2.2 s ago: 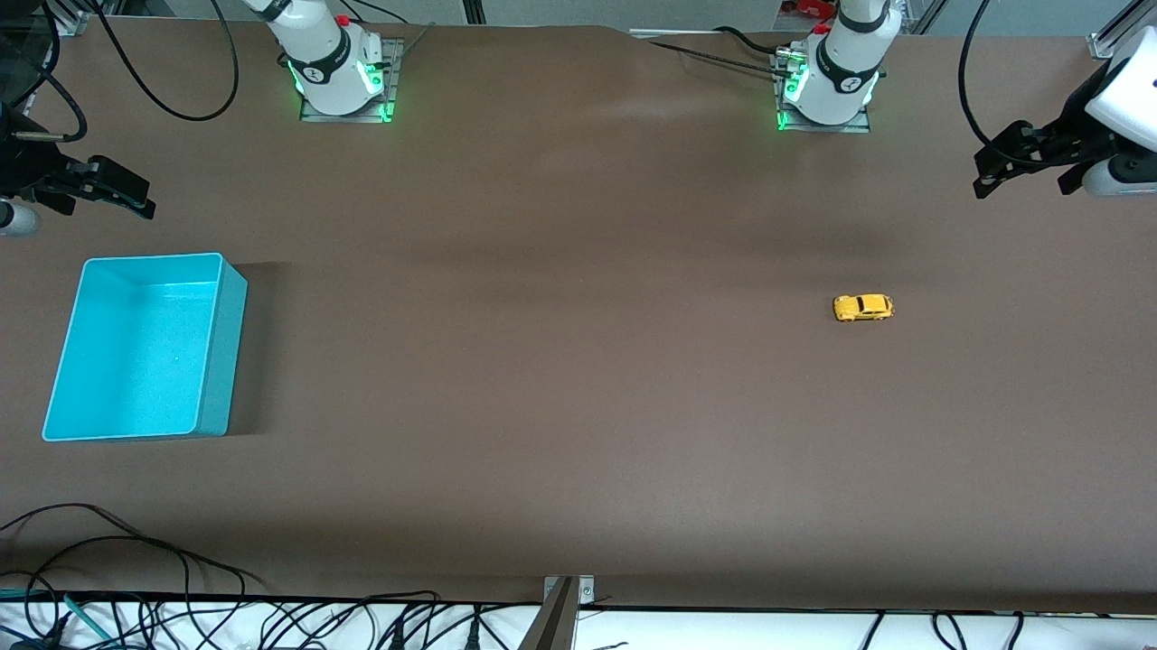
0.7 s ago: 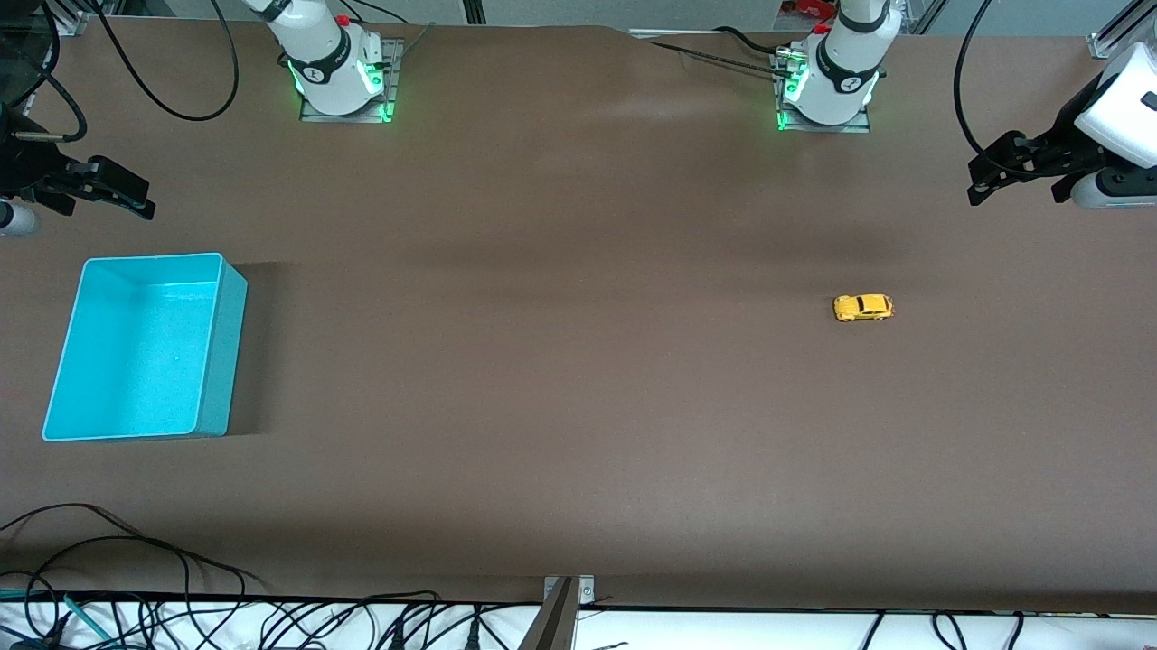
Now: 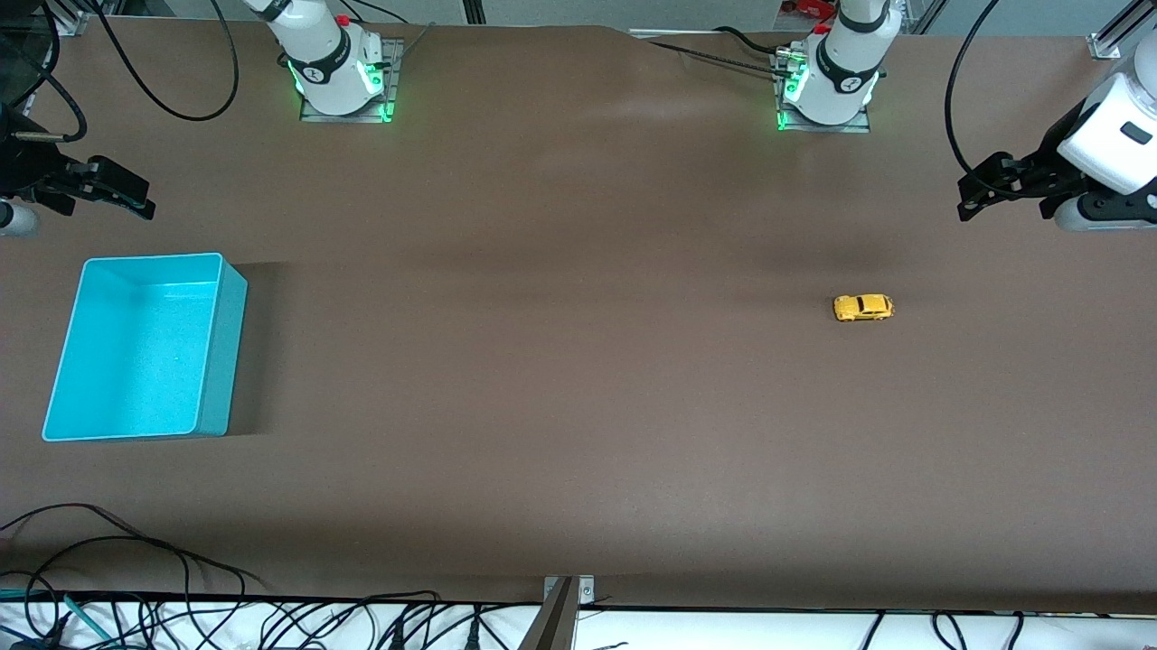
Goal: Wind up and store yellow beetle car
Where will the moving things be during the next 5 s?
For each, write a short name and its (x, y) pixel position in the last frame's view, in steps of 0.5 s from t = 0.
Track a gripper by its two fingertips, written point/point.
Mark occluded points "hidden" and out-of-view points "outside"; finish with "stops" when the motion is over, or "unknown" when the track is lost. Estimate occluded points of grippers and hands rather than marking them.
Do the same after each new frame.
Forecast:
robot's left gripper: (965, 211)/(1039, 209) (965, 209)/(1040, 207) (966, 199)/(1042, 197) (939, 233)/(1007, 231) (914, 255)/(977, 253) (892, 268)/(951, 269) (886, 270)/(941, 288) (893, 262)/(928, 299) (875, 264)/(895, 308) (873, 272)/(877, 317) (872, 276)/(875, 320)

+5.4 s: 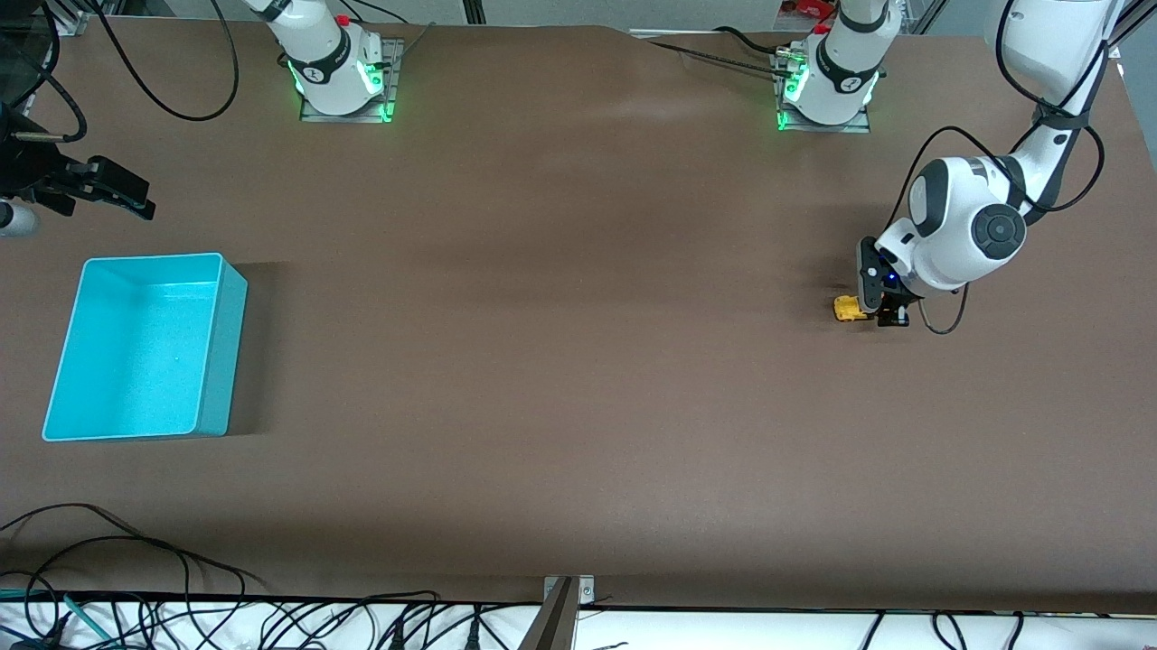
yellow toy car: (862, 307) (861, 306) (861, 305) (871, 305) (899, 305) (888, 305) (875, 305) (765, 309) (596, 315) (457, 319) (388, 321)
robot's left gripper: (872, 285)/(875, 315) (873, 294)/(874, 313) (871, 294)/(871, 313) (880, 294)/(881, 313) (910, 293)/(912, 312) (933, 292)/(935, 310) (932, 288)/(936, 321) (938, 287)/(942, 331) (942, 291)/(946, 336) (969, 284)/(978, 331) (993, 258)/(1008, 309)

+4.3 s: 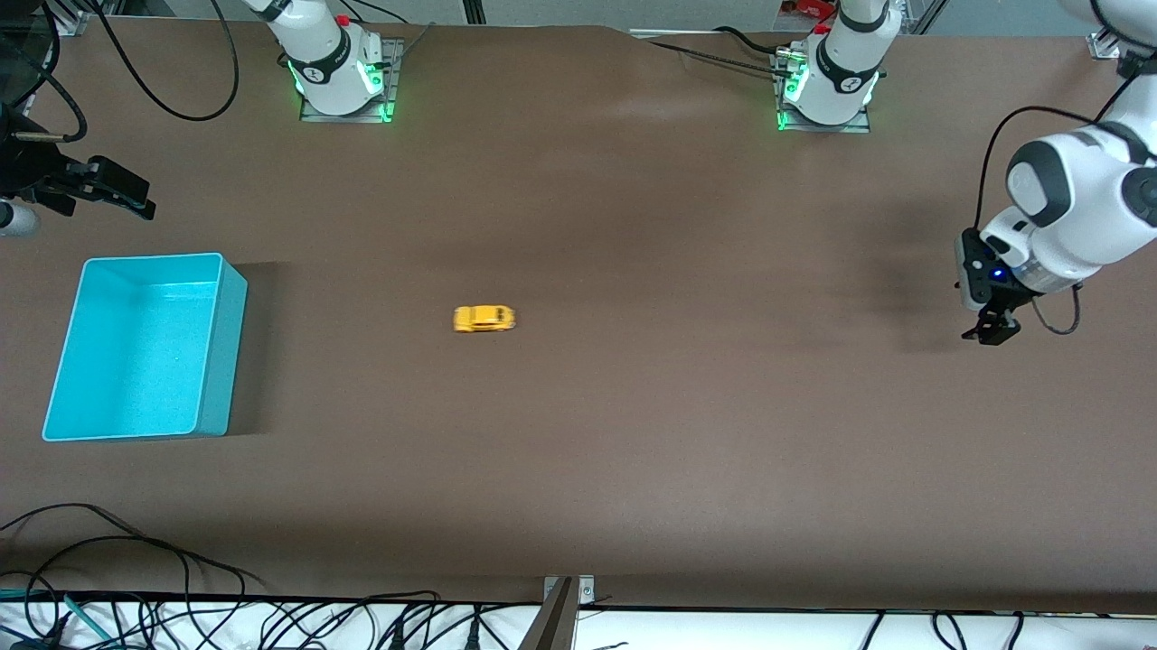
yellow toy car: (485, 318) (395, 321) (372, 321) (372, 321) (372, 321) (372, 321) (372, 321) (372, 321) (356, 319) (287, 314) (183, 305)
robot's left gripper: (962, 289)/(969, 335) (984, 268)/(997, 317) (1000, 229)/(1021, 286) (1027, 161)/(1076, 217) (996, 144)/(1073, 169) (973, 148)/(1052, 161) (975, 155)/(1053, 162) stops
robot's right gripper: (75, 210)/(149, 213) (76, 211)/(148, 214) (124, 230)/(182, 258) (212, 259)/(244, 305) (319, 289)/(319, 339) (347, 293)/(345, 340) (362, 294)/(361, 338) (371, 306)/(370, 333) (360, 309)/(361, 332) (280, 306)/(288, 331) (161, 300)/(181, 317)

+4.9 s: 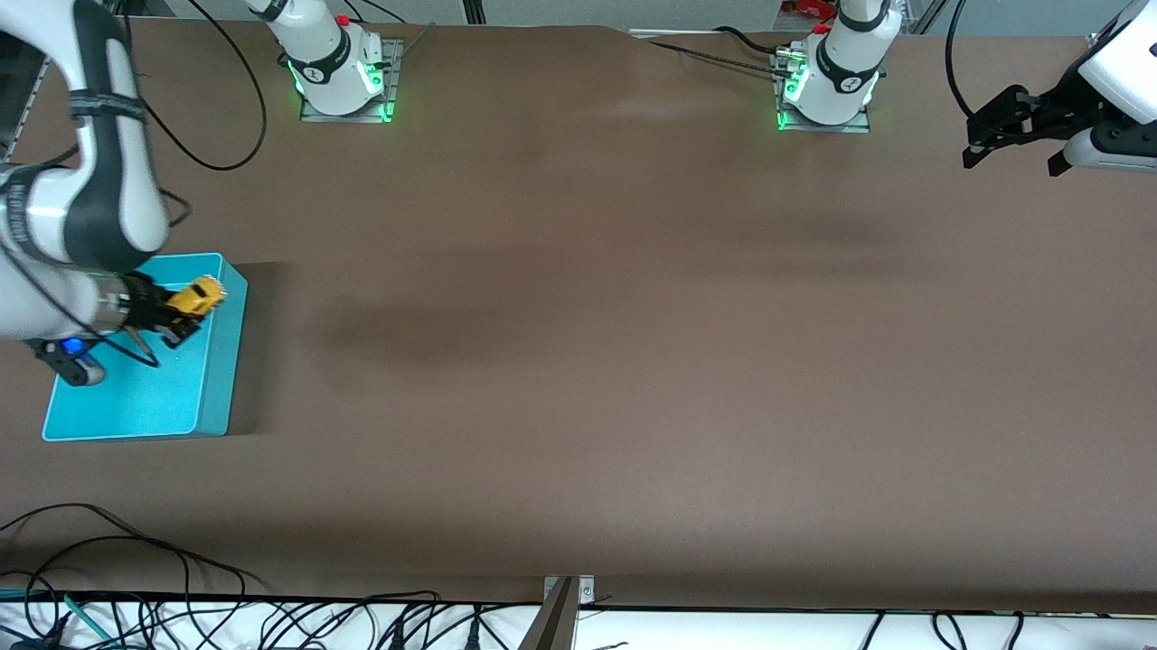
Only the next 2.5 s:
yellow toy car: (193, 302) (127, 327) (151, 337) (169, 330) stops
robot's right gripper: (177, 300)/(196, 319) (117, 328)/(141, 337) (141, 340)/(164, 344) (122, 314)/(170, 323) (46, 312)/(104, 323) (4, 300)/(77, 306)

